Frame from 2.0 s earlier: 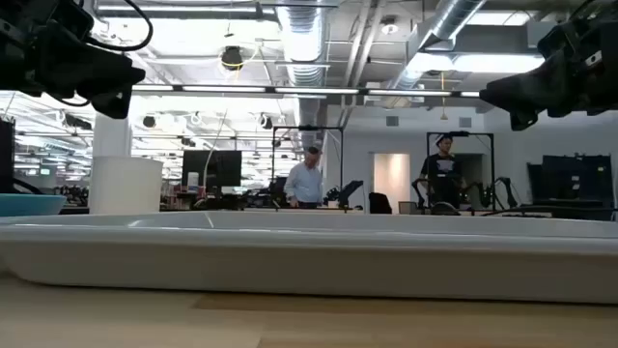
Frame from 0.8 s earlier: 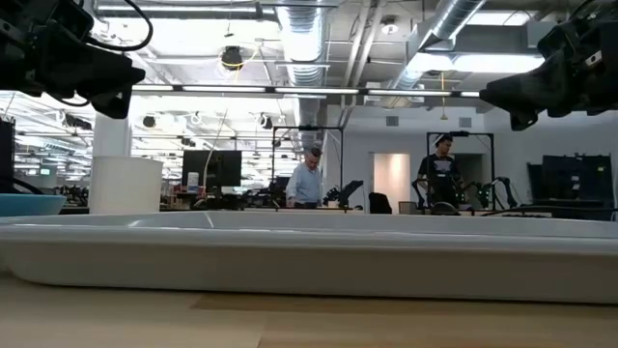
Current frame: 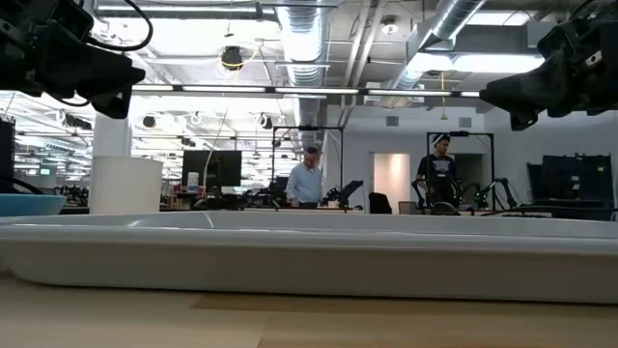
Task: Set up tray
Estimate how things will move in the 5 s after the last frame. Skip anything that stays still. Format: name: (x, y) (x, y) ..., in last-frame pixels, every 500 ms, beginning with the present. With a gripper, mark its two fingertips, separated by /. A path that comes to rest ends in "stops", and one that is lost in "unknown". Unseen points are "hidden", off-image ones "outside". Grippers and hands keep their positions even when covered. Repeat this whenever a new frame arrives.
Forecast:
robot's left gripper: (147, 88)/(137, 81) (147, 88)/(137, 81) (147, 88)/(137, 81) (147, 88)/(137, 81) (147, 88)/(137, 81) (147, 88)/(137, 81) (147, 88)/(137, 81) (147, 88)/(137, 81) (147, 88)/(137, 81) (161, 77)/(155, 71) (159, 1)/outside

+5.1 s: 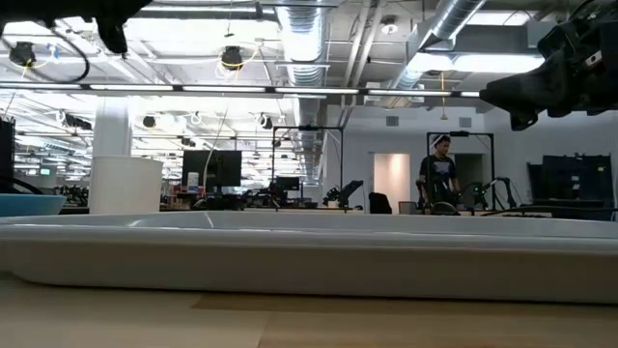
robot's left gripper: (168, 1)/outside (216, 15)/(221, 14) outside outside outside outside (226, 19)/(227, 16) (179, 81)/(181, 78) (161, 132)/(163, 132) (151, 172)/(156, 175) (140, 187)/(144, 190)
robot's right gripper: (486, 89)/(480, 95) (486, 89)/(480, 95) (486, 89)/(480, 95) (486, 89)/(480, 95) (486, 67)/(480, 75) (496, 19)/(489, 28) outside outside/(502, 0) outside/(499, 5) stops

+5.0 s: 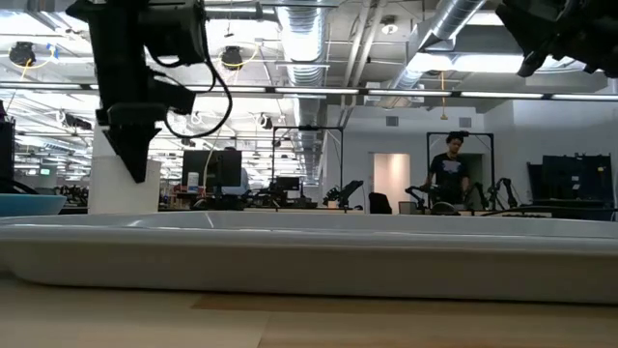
white mug: (125, 189) (167, 176) (209, 163) (229, 166) (235, 179) (240, 188) stops
robot's left gripper: (140, 187)/(144, 190) (177, 154)/(177, 154) (208, 127)/(208, 127) (226, 181)/(225, 181) (229, 187)/(226, 188) (239, 172)/(232, 174) (251, 104)/(247, 103) (216, 25)/(213, 20) (95, 75)/(91, 73) (58, 167)/(48, 164) (54, 200)/(42, 200)
robot's right gripper: outside/(497, 9) outside/(497, 9) (503, 0)/(497, 9) (502, 1)/(496, 10) (502, 1)/(496, 10) (499, 8)/(493, 17) outside outside outside (347, 23)/(344, 32) (340, 31)/(337, 40)

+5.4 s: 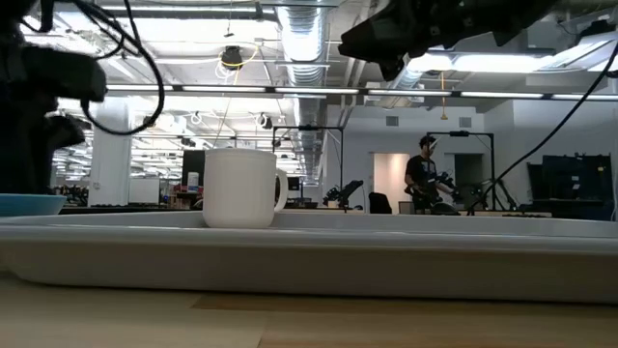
white mug: (241, 188) (252, 188) (262, 189) (262, 189) (262, 189) (260, 189) (259, 189) (258, 189) stops
blue plate: (12, 210) (23, 210) (34, 210) (101, 31) (293, 121) (392, 187) (400, 207) (390, 215) (390, 215) (390, 215) (378, 214)
white tray: (319, 253) (341, 254) (363, 254) (363, 254) (363, 254) (358, 256) stops
robot's left gripper: (49, 209)/(37, 207) (27, 238)/(14, 239) (51, 206)/(51, 206) (143, 81)/(143, 81) (288, 97)/(288, 97) (361, 169)/(361, 169) (351, 191)/(352, 193) (312, 144)/(310, 143) (184, 116)/(183, 116) (178, 163)/(178, 163) (209, 226)/(209, 226)
robot's right gripper: (343, 39)/(340, 47) (343, 39)/(340, 48) (343, 39)/(340, 48) (341, 33)/(338, 42) (360, 34)/(361, 41) (400, 36)/(403, 40) (403, 32)/(405, 35) (403, 31)/(405, 35) (403, 32)/(405, 35) (398, 42)/(400, 46) (393, 50)/(396, 53)

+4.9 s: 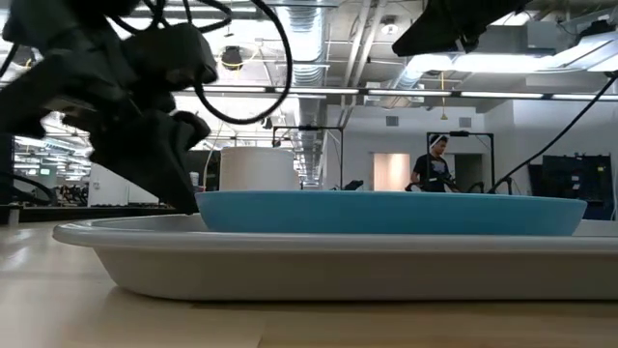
white mug: (258, 189) (235, 189) (212, 189) (193, 189) stops
blue plate: (390, 215) (328, 213) (266, 211) (216, 210) stops
white tray: (357, 256) (340, 255) (323, 254) (309, 253) stops
robot's left gripper: (205, 224)/(205, 224) (205, 245)/(205, 245) (136, 243)/(136, 243) (125, 187)/(125, 187) (169, 28)/(169, 28) (163, 31)/(163, 31) (167, 29)/(167, 29) (167, 29)/(167, 29) (167, 29)/(167, 29) (167, 28)/(167, 28) (175, 22)/(175, 22)
robot's right gripper: (393, 49)/(396, 53) (393, 51)/(397, 54) (394, 52)/(397, 55) (390, 45)/(392, 50) (397, 0)/(397, 9) (513, 94)/(516, 102) (612, 113)/outside outside outside outside (554, 139)/(554, 139)

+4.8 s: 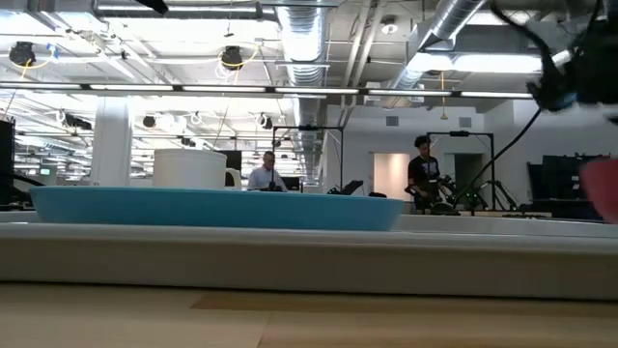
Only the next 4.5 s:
pink bowl: (610, 190) (360, 41) (270, 54) (265, 116) (264, 163) (267, 161) (249, 159) (233, 159) stops
robot's right gripper: outside outside (299, 46)/(298, 46) (299, 137)/(297, 136) (315, 166)/(303, 163) (319, 165)/(301, 164) (266, 145)/(249, 142) (260, 114)/(245, 113) (359, 88)/(350, 91) (407, 65)/(406, 67)

